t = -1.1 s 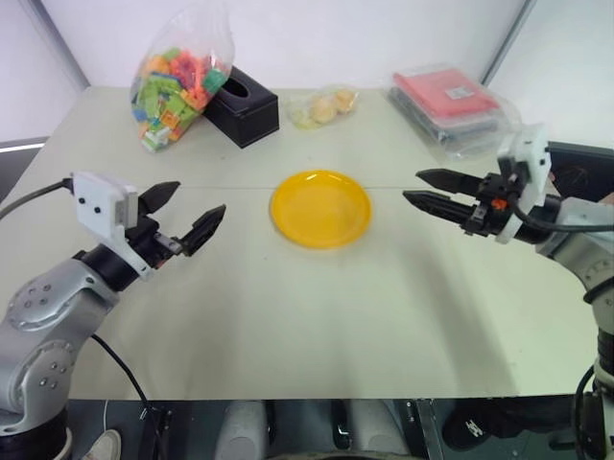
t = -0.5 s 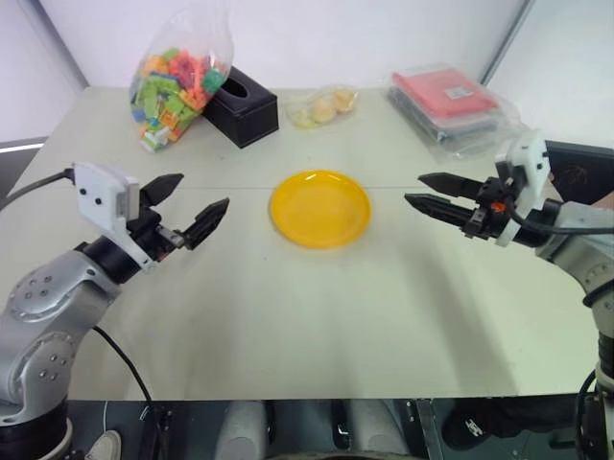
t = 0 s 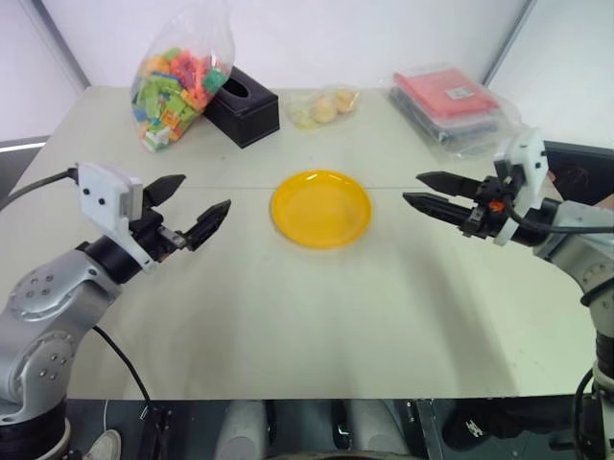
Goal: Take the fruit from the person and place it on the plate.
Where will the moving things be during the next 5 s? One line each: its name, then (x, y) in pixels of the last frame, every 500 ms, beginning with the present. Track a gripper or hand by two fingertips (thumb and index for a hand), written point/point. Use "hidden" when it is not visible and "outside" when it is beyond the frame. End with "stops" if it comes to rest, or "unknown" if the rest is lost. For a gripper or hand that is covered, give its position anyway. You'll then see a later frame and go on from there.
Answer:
green and yellow mango: hidden hidden (431, 128) (272, 40) (257, 37) (250, 34) (247, 32) (248, 31) (250, 49) (274, 106) (298, 164)
left gripper: (186, 176)/(231, 200) (188, 175)/(233, 199) (189, 160)/(235, 185) (187, 142)/(234, 165) (202, 63)/(247, 64) (222, 41)/(266, 43) (225, 35)/(272, 33) (234, 30)/(281, 25) (237, 56)/(279, 51) (262, 107)/(296, 114) (286, 159)/(313, 177)
right gripper: (415, 176)/(402, 195) (415, 173)/(402, 193) (411, 162)/(396, 180) (405, 147)/(390, 165) (379, 131)/(365, 149) (380, 135)/(366, 153) (381, 138)/(367, 156) (383, 137)/(367, 155) (383, 137)/(367, 155) (390, 158)/(374, 177) (398, 178)/(381, 199)
human hand: outside outside (419, 111)/(418, 108) (265, 13)/(248, 10) (250, 8)/(233, 5) (247, 7)/(228, 1) (244, 4)/(228, 0) (245, 2)/(229, 0) outside outside outside

